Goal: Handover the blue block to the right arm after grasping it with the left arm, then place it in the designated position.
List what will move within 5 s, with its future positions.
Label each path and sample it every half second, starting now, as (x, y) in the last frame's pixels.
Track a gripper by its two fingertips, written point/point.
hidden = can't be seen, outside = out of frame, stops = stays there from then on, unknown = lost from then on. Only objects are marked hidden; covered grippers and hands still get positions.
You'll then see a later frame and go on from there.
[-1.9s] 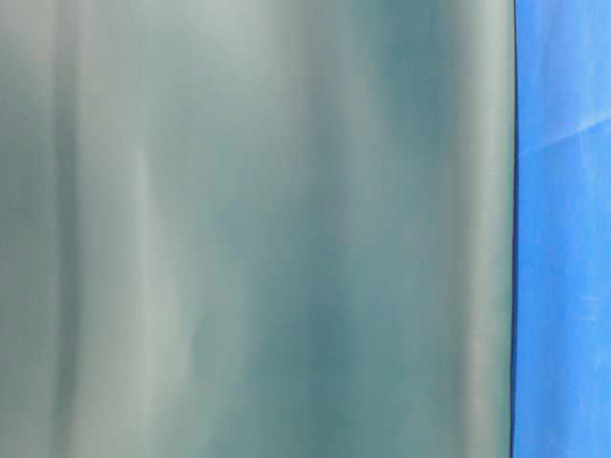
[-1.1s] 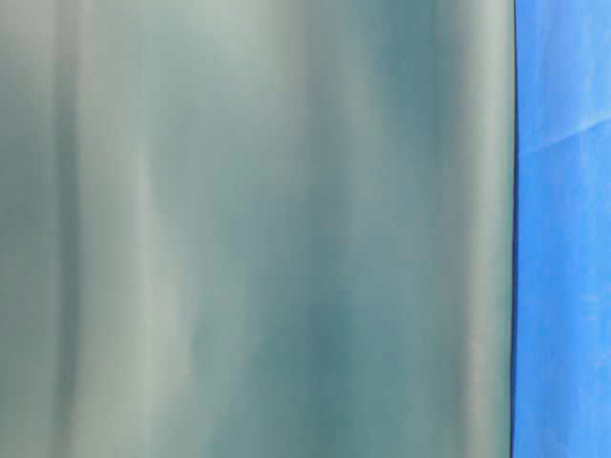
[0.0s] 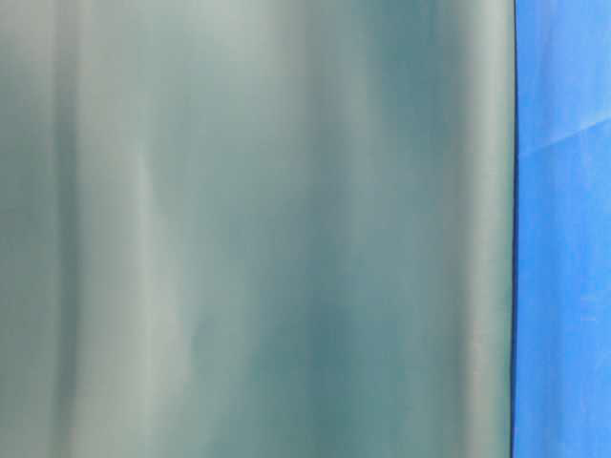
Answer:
left gripper: outside (207, 377)/(238, 339) (210, 171)/(242, 174) (245, 50)/(272, 80) (336, 76)/(349, 101) (445, 126)/(441, 134) (466, 136)/(458, 141) (466, 136)/(458, 141) (466, 136)/(458, 141) (568, 132)/(557, 140) outside

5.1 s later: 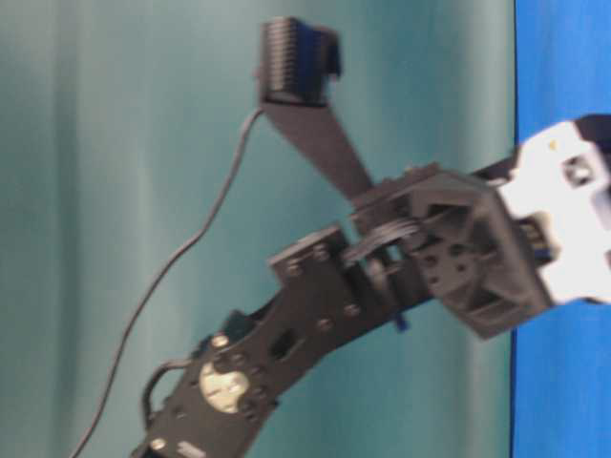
blue block: hidden hidden hidden hidden hidden hidden hidden (287, 181) (276, 188) (276, 189) (269, 196)
left gripper: outside outside outside outside outside outside outside (328, 172)/(324, 188) (315, 180)/(314, 195) (316, 180)/(315, 196) (308, 187)/(308, 200)

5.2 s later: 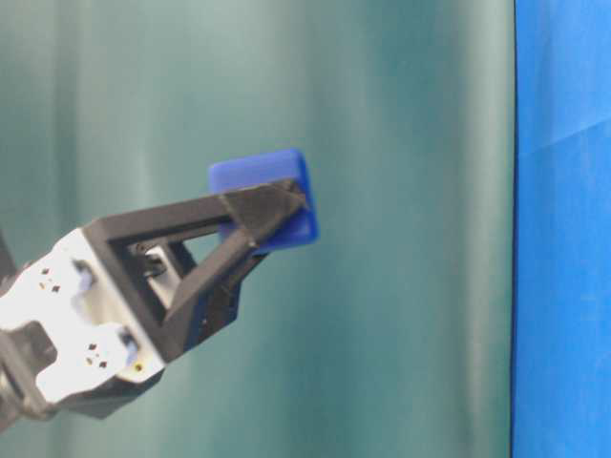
blue block: (264, 202) (228, 242) (197, 290) (193, 297) stops
left gripper: (302, 192)/(302, 204) (253, 224)/(266, 231) (209, 266)/(234, 266) (203, 272)/(230, 271) stops

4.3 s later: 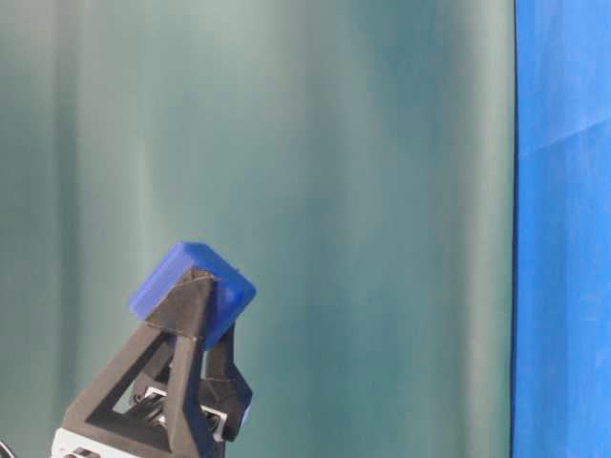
blue block: (192, 297) (190, 298) (187, 299) (185, 300) (178, 293) (178, 293) (172, 236) (165, 161) (158, 86) (158, 83) (152, 72)
left gripper: (201, 272)/(227, 271) (201, 274)/(227, 273) (200, 275)/(226, 275) (200, 277)/(225, 277) (193, 270)/(220, 273) (193, 270)/(220, 273) (186, 289)/(217, 286) (178, 314)/(213, 303) (169, 339)/(209, 320) stops
right gripper: outside outside outside (128, 351)/(255, 324) (136, 339)/(246, 314) (136, 339)/(245, 314) (135, 285)/(240, 257) (133, 216)/(233, 182) (131, 146)/(226, 107) (139, 143)/(223, 100) (140, 103)/(176, 86)

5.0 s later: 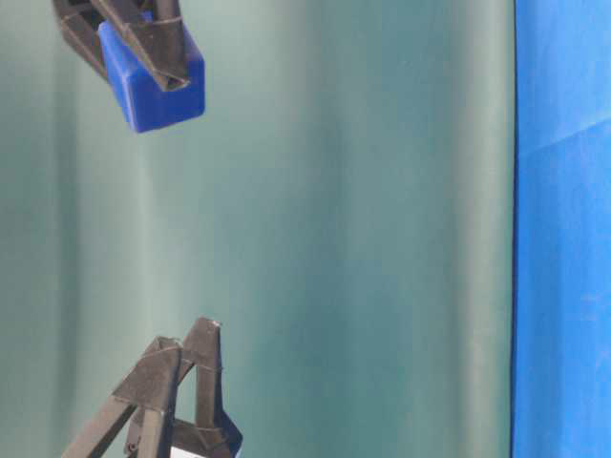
blue block: (152, 72) (154, 69) (156, 66) (158, 64) (217, 29) (249, 14) (273, 5) (443, 62) (592, 116) hidden hidden
right gripper: (140, 102)/(175, 86) (144, 97)/(174, 85) (148, 92)/(173, 85) (152, 87)/(172, 84) (213, 57)/(243, 39) (242, 41)/(275, 16) (264, 33)/(300, 0) (429, 100)/(484, 55) (580, 149)/(609, 105) (598, 185)/(609, 138) (609, 212)/(609, 161)

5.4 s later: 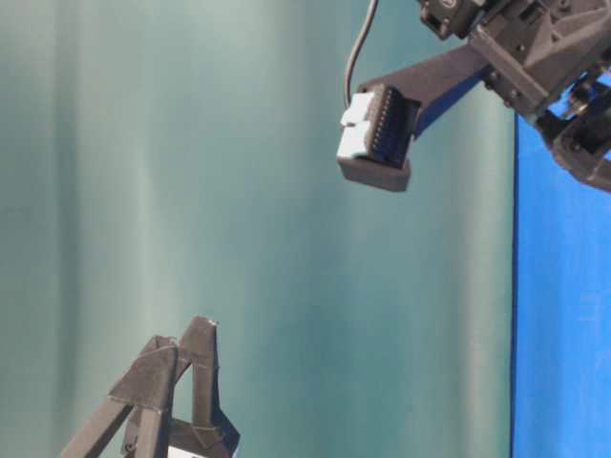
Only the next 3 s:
right gripper: (609, 219)/(609, 169) (609, 206)/(609, 153) (510, 170)/(531, 130) (382, 123)/(403, 87) (269, 83)/(268, 41) (204, 87)/(188, 49) (191, 74)/(166, 31)

